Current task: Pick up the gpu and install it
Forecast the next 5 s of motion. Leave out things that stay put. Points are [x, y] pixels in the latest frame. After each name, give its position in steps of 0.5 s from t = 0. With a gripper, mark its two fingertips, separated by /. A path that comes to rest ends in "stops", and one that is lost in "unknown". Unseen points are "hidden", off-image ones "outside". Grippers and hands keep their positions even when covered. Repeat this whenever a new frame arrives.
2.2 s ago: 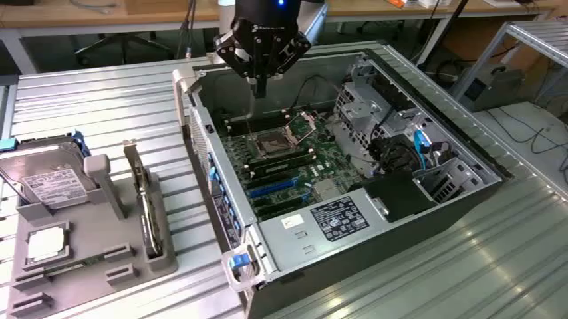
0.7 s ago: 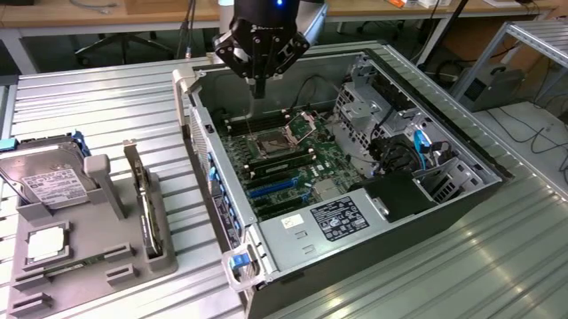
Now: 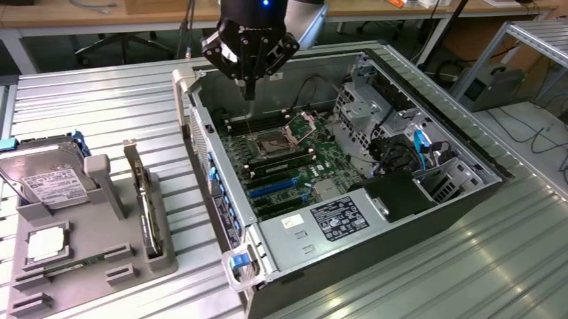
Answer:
gripper: [247, 99]/[253, 99] [237, 101]/[244, 101] [229, 102]/[235, 102] [222, 104]/[228, 104] [215, 105]/[221, 105] [208, 106]/[214, 106] [202, 107]/[209, 107] [199, 108]/[205, 108] [196, 108]/[202, 108] [192, 109]/[199, 109] [189, 109]/[196, 109]

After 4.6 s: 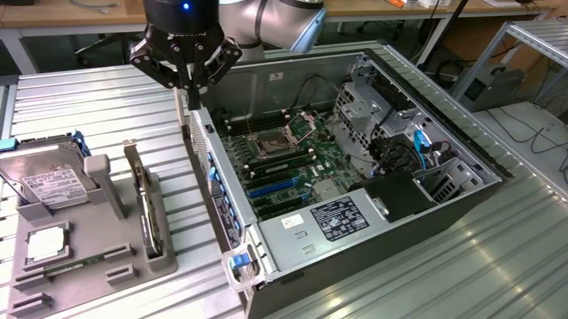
gripper: [192, 109]/[198, 109] [189, 110]/[195, 109] [186, 110]/[192, 110] [183, 111]/[189, 110] [180, 111]/[187, 111] [178, 112]/[185, 111] [177, 112]/[184, 111] [169, 113]/[176, 112] [162, 114]/[169, 113] [154, 116]/[161, 115] [146, 118]/[153, 117]

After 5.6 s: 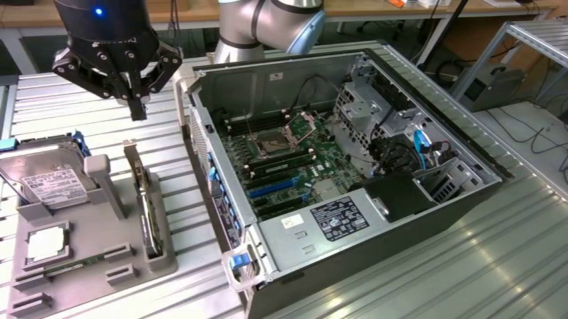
gripper: [136, 120]/[143, 119] [130, 121]/[137, 120] [123, 122]/[131, 121] [114, 124]/[122, 123] [107, 126]/[115, 124] [102, 127]/[110, 125] [102, 130]/[110, 129] [103, 133]/[111, 132] [103, 137]/[111, 136] [104, 140]/[112, 139] [105, 144]/[113, 143]

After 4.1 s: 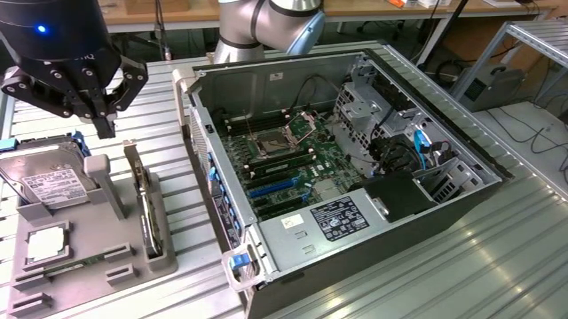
gripper: [103, 137]/[111, 136] [104, 141]/[112, 140] [105, 144]/[114, 144] [105, 146]/[114, 144] [106, 148]/[115, 147] [109, 152]/[118, 151] [110, 156]/[118, 154] [110, 159]/[119, 158] stops

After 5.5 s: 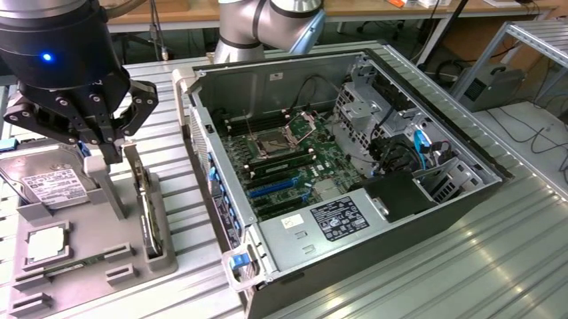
gripper: [110, 163]/[119, 161] [109, 163]/[120, 161] [105, 164]/[125, 160] [99, 165]/[131, 159] [94, 167]/[136, 159] [96, 169]/[136, 162] [97, 171]/[137, 164] [97, 171]/[137, 164] [98, 173]/[137, 166] [99, 175]/[138, 168] [100, 177]/[138, 170]

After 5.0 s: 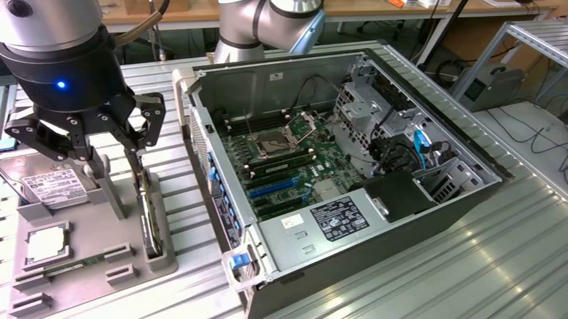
gripper: [100, 177]/[138, 170] [102, 180]/[139, 173] [103, 182]/[140, 175] [104, 184]/[141, 177] [106, 187]/[142, 180] [107, 190]/[143, 183] [109, 194]/[144, 187] [111, 197]/[145, 190] [113, 201]/[146, 194] [115, 205]/[148, 197] [117, 209]/[149, 201]

